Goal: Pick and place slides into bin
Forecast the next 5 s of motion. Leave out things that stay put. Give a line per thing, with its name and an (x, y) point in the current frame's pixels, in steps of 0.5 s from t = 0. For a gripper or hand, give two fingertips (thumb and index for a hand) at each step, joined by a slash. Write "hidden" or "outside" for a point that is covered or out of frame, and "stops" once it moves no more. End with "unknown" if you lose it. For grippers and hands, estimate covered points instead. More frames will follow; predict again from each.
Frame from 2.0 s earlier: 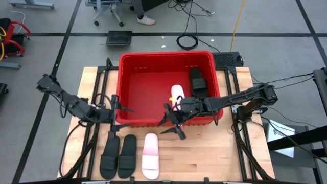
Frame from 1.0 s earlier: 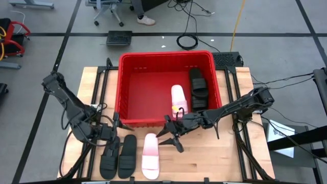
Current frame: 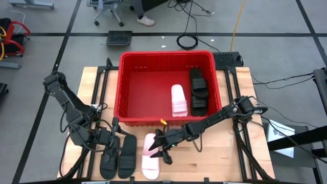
pink slide sandal: (150, 156) (150, 156) (150, 156) (150, 157) (150, 157) (151, 157) (151, 158) (150, 158) (147, 159) (145, 156) (154, 132)
robot's left gripper: (133, 137)/(130, 149) (132, 138)/(129, 150) (132, 138)/(129, 150) (132, 138)/(129, 150) (132, 138)/(129, 150) (132, 138)/(129, 150) (132, 138)/(129, 150) (132, 138)/(129, 150) (132, 138)/(129, 150) (131, 136)/(129, 148) (129, 116)/(130, 129)
robot's right gripper: (150, 156)/(148, 150) (151, 158)/(150, 152) (153, 159)/(152, 153) (154, 163)/(153, 157) (154, 164)/(154, 159) (154, 165)/(154, 161) (155, 163)/(155, 163) (154, 164)/(154, 164) (152, 168)/(152, 168) (152, 166)/(152, 166) (162, 140)/(162, 139)

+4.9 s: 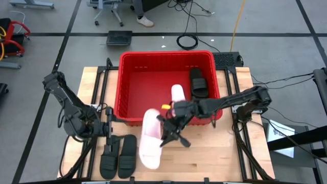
pink slide sandal: (151, 139) (163, 106) (168, 87) (174, 69) (179, 57) (179, 72) (176, 79) (178, 80) (179, 83) stops
robot's left gripper: (130, 122)/(130, 135) (125, 94)/(127, 106) (121, 75)/(125, 86) (126, 58)/(131, 67) (126, 50)/(131, 58) (125, 48)/(129, 57) (126, 50)/(130, 58) stops
robot's right gripper: (160, 146)/(159, 146) (169, 113)/(169, 113) (175, 89)/(175, 88) (181, 71)/(181, 71) (182, 59)/(182, 59) (183, 76)/(183, 76) (180, 83)/(180, 83) (181, 82)/(181, 82) (183, 88)/(183, 88) stops

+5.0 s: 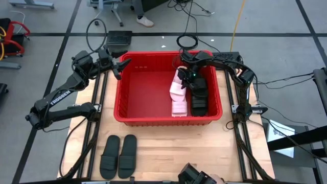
human hand: (208, 182)/(211, 175) (209, 182)/(210, 174) (209, 182)/(210, 175) (207, 179)/(201, 169) outside outside outside outside outside outside outside
robot's left gripper: (127, 51)/(130, 59) (127, 51)/(130, 60) (127, 52)/(131, 60) (127, 52)/(131, 60) (127, 53)/(131, 61) (128, 57)/(131, 66) (124, 72)/(125, 83) (133, 93)/(133, 104) (132, 117)/(133, 128) (128, 138)/(129, 149) (129, 155)/(129, 166)
robot's right gripper: (182, 88)/(182, 88) (181, 87)/(180, 85) (181, 87)/(180, 82) (181, 78)/(181, 72) (175, 64)/(176, 57) (172, 55)/(175, 48) (164, 73)/(165, 66) (159, 104)/(158, 95) (163, 134)/(159, 125) (164, 140)/(160, 131) (165, 143)/(161, 134)

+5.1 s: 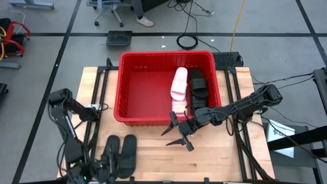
black slide sandal: (128, 156) (128, 156) (128, 156) (128, 156) (127, 155) (127, 152) (126, 151) (126, 149) (125, 147) (124, 144) (124, 143)
robot's left gripper: (130, 158)/(130, 169) (136, 169)/(135, 179) (136, 169)/(134, 180) (132, 165)/(130, 175) (129, 159)/(129, 169) (129, 155)/(129, 164) (128, 153)/(128, 162) (127, 149)/(127, 158) (125, 142)/(126, 149) (125, 140)/(126, 146) (126, 143)/(126, 143)

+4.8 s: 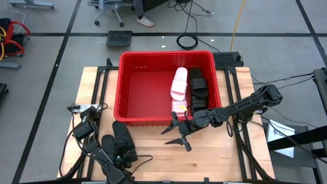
black slide sandal: (124, 143) (125, 143) (123, 148) (126, 139) (129, 131) (131, 117) (135, 90) (144, 84) (149, 85) (154, 89) (159, 93)
robot's left gripper: (126, 141)/(126, 144) (125, 143)/(125, 143) (125, 148)/(125, 148) (127, 158)/(127, 158) (125, 153)/(125, 153) (124, 114)/(124, 114) (132, 88)/(132, 88) (142, 80)/(142, 80) (152, 82)/(152, 82) (160, 91)/(160, 91) (160, 91)/(160, 93)
robot's right gripper: (165, 143)/(161, 134) (165, 143)/(161, 134) (165, 143)/(161, 134) (164, 143)/(161, 134) (167, 138)/(164, 129) (177, 104)/(177, 94) (176, 84)/(178, 75) (176, 81)/(178, 72) (175, 75)/(178, 67) (175, 72)/(178, 65) (175, 72)/(178, 65)

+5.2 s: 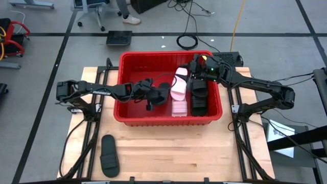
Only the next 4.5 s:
robot's left gripper: (160, 92)/(160, 95) (162, 94)/(161, 101) (158, 86)/(158, 94) (149, 78)/(151, 86) (139, 79)/(142, 88) (137, 96)/(139, 106) (133, 112)/(133, 122) (125, 134)/(122, 143) (115, 150)/(113, 159) (112, 148)/(110, 157)
robot's right gripper: (175, 73)/(177, 65) (175, 73)/(177, 66) (175, 74)/(177, 66) (174, 76)/(176, 68) (171, 86)/(172, 78) (170, 100)/(170, 91) (166, 108)/(165, 100) (167, 117)/(166, 108) (168, 124)/(166, 115) (167, 122)/(165, 114)

